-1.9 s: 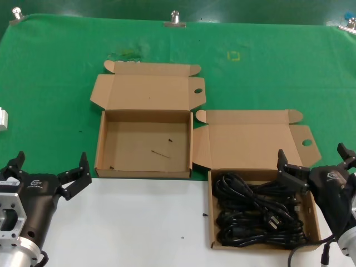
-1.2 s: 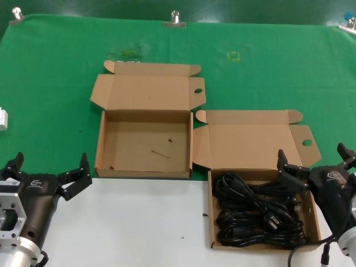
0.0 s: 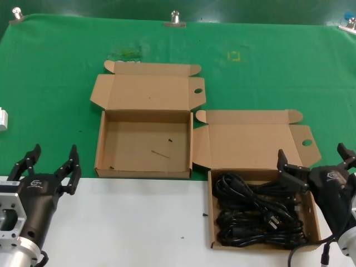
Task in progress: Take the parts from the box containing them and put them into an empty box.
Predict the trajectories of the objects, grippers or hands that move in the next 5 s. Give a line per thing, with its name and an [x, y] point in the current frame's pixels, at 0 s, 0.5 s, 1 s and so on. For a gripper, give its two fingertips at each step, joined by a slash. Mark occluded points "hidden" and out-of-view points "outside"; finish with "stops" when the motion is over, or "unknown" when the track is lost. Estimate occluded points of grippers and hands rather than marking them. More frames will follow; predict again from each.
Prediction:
robot's left gripper: [41, 148]/[77, 149] [53, 146]/[67, 146] [58, 145]/[63, 145] stops
robot's right gripper: [280, 154]/[337, 147] [280, 154]/[337, 147] [281, 154]/[338, 145] [268, 161]/[318, 130] [273, 186]/[302, 134] [295, 198]/[304, 139] [293, 220]/[291, 160] [281, 224]/[280, 167] [262, 217]/[265, 163] [267, 236]/[268, 182] [269, 239]/[270, 186]

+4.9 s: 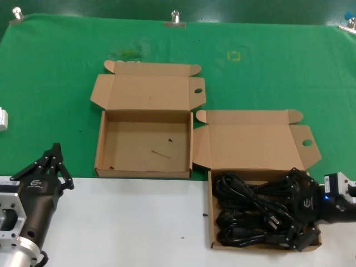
bundled black power cord: [252, 200] [252, 200] [250, 201] [248, 202] [248, 201] [248, 189] [248, 174] [253, 149] [254, 128] [241, 116] [217, 112]
robot's right gripper: [270, 240]/[271, 186] [267, 241]/[269, 189] [265, 240]/[266, 198] [261, 231]/[262, 205] [260, 223]/[261, 208] [260, 210]/[261, 196] [260, 197]/[262, 183] [266, 170]/[269, 156] [265, 154]/[268, 141] [250, 140]/[253, 127] [225, 137]/[229, 125]

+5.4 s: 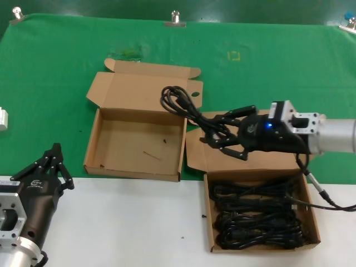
bundled black power cord: [195, 113] [176, 117] [158, 120] [146, 124] [143, 129] [142, 130] [142, 129] [142, 128] [144, 134] [146, 143] [147, 147]
robot's right gripper: [205, 139]/[208, 126] [184, 145]/[187, 132] [168, 145]/[171, 132] [157, 148]/[160, 135] [153, 154]/[156, 141] [152, 154]/[156, 142] [151, 153]/[155, 140] [150, 153]/[154, 140] [149, 151]/[154, 136] [149, 155]/[156, 131] [149, 163]/[161, 124]

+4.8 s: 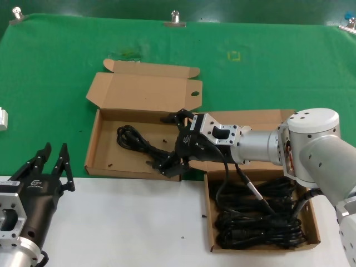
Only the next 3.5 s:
open cardboard box of power cords: [255, 180] [255, 180] [255, 180] [255, 180] [255, 180] [256, 183] [260, 190] [264, 195]
robot's left gripper: [56, 145]/[65, 146] [47, 147]/[73, 147] [34, 150]/[83, 152] [29, 152]/[86, 154] stops
robot's right gripper: [149, 160]/[159, 126] [150, 166]/[164, 121] [151, 168]/[166, 120] [152, 167]/[168, 120] [165, 162]/[190, 121] [188, 158]/[222, 126] [219, 156]/[261, 132] [255, 155]/[306, 140]

